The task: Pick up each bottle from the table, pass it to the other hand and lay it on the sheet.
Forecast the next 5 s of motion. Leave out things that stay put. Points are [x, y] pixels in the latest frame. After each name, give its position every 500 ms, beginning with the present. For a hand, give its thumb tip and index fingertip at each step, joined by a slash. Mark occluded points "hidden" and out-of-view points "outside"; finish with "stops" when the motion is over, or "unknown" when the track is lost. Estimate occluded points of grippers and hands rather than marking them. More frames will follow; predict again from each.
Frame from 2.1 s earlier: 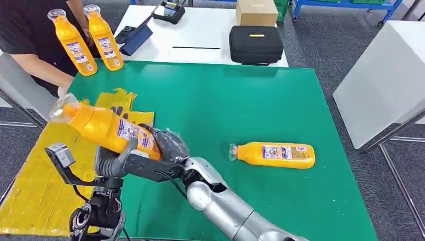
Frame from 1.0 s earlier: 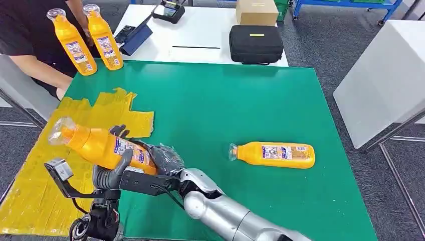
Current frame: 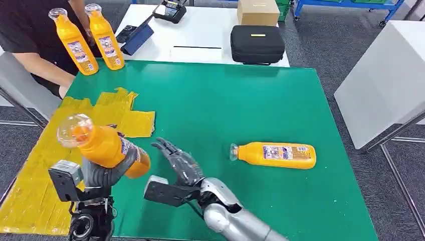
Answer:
orange juice bottle: [109, 148] [109, 151] [110, 154] [114, 151] [120, 138] [119, 127] [112, 106] [104, 82] [96, 59] [95, 54] [95, 54]
left robot hand: [133, 148]/[120, 132] [131, 153]/[120, 134] [128, 159]/[121, 136] [127, 164]/[120, 135] [131, 164]/[115, 134] [95, 140]/[81, 118] [89, 126]/[79, 107] [92, 116]/[85, 98] [95, 106]/[92, 89] [93, 106]/[88, 88] [88, 108]/[82, 90]
right robot hand: [151, 178]/[152, 144] [185, 176]/[183, 137] [218, 174]/[214, 131] [243, 176]/[242, 129] [262, 181]/[269, 135] [282, 186]/[287, 142] [279, 179]/[283, 140] [270, 169]/[275, 135] [262, 160]/[267, 131] [269, 160]/[274, 133] [280, 164]/[286, 140]
human hand on the left: [72, 91]/[66, 99] [76, 84]/[74, 91] [81, 77]/[81, 83] [81, 66]/[85, 74] [76, 81]/[77, 90] [93, 101]/[86, 117] [95, 96]/[91, 112] [92, 86]/[94, 100] [90, 75]/[96, 87] [81, 66]/[85, 74] [80, 60]/[82, 67]

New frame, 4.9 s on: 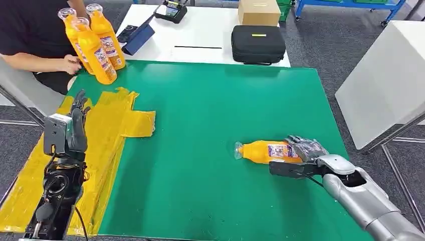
orange juice bottle: [278, 152] [281, 154] [274, 150] [252, 147] [227, 132] [222, 122] [214, 102] [185, 92] [154, 89] [136, 107] [118, 124]
left robot hand: [89, 109]/[83, 91] [85, 106]/[78, 89] [83, 102]/[75, 83] [81, 110]/[73, 93] [85, 119]/[78, 102] [89, 120]/[83, 103] [112, 122]/[106, 104] [141, 128]/[132, 104] [162, 134]/[150, 105] [147, 132]/[139, 109] [132, 131]/[127, 114]
right robot hand: [279, 164]/[285, 139] [284, 164]/[291, 141] [276, 162]/[282, 140] [255, 159]/[262, 137] [240, 150]/[242, 124] [238, 145]/[239, 116] [224, 132]/[232, 101] [194, 128]/[204, 96] [164, 130]/[175, 97] [152, 143]/[160, 111] [140, 155]/[144, 124]

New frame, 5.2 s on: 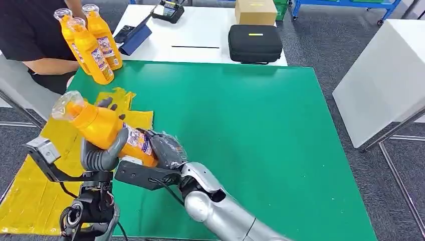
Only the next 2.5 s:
orange juice bottle: [111, 131] [111, 133] [110, 131] [112, 127] [84, 138] [76, 164]
left robot hand: [126, 130]/[123, 116] [127, 131]/[122, 116] [127, 128]/[120, 112] [131, 122]/[116, 98] [110, 140]/[96, 111] [106, 162]/[94, 137]
right robot hand: [135, 160]/[138, 129] [135, 163]/[139, 129] [139, 163]/[145, 125] [149, 154]/[157, 117] [227, 164]/[236, 115] [251, 162]/[242, 121]

